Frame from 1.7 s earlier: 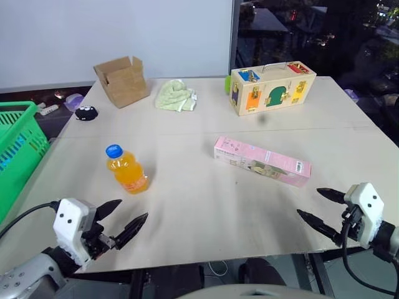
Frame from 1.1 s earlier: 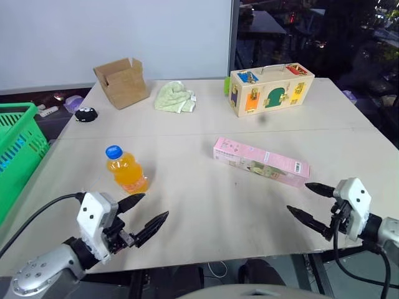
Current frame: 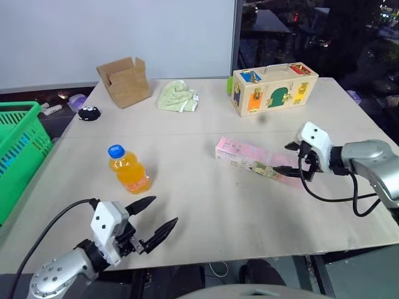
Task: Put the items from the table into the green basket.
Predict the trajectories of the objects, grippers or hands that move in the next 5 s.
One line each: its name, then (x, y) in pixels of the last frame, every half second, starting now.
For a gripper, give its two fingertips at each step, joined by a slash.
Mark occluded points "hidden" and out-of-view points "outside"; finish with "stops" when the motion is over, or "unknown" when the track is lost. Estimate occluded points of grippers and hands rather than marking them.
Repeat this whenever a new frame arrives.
long pink box: (263, 162) (266, 161) (270, 161) (251, 158) (228, 155) (219, 153) (216, 155) (200, 138) (122, 101) (44, 99) (9, 115)
orange juice bottle: (130, 170) (134, 168) (138, 165) (141, 164) (143, 163) (140, 164) (140, 164) (140, 164) (141, 164) (149, 160) (158, 157)
left gripper: (156, 196)/(178, 217) (162, 185)/(186, 203) (167, 174)/(194, 189) (175, 166)/(200, 176) (188, 157)/(209, 164) (197, 148)/(215, 151) (203, 149)/(215, 148) (191, 135)/(199, 131) (115, 98)/(120, 92) outside outside
right gripper: (284, 147)/(272, 168) (283, 151)/(274, 169) (282, 156)/(276, 170) (264, 157)/(257, 169) (245, 160)/(236, 170) (240, 162)/(231, 171) (237, 164)/(228, 177) (239, 146)/(236, 161) (239, 135)/(238, 149) (221, 128)/(216, 151) (199, 119)/(193, 151)

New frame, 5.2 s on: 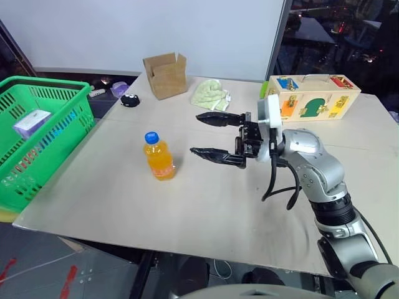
orange juice bottle: (160, 156) (156, 157) (160, 156) (154, 158) (141, 166) (132, 170) (110, 154) (65, 152) (34, 176) (9, 195) (11, 196)
left gripper: outside outside (0, 149)/(37, 151) (110, 143)/(138, 153) (142, 148)/(165, 160) (138, 156)/(156, 167) (115, 141)/(128, 146) outside outside outside (46, 144)/(81, 146)
right gripper: (196, 116)/(190, 149) (194, 118)/(190, 154) (191, 116)/(185, 151) (224, 127)/(212, 155) (239, 143)/(228, 172) (240, 149)/(231, 182) (217, 142)/(210, 178) (199, 134)/(191, 171) (187, 128)/(180, 166) (178, 123)/(171, 162) (198, 126)/(190, 161)

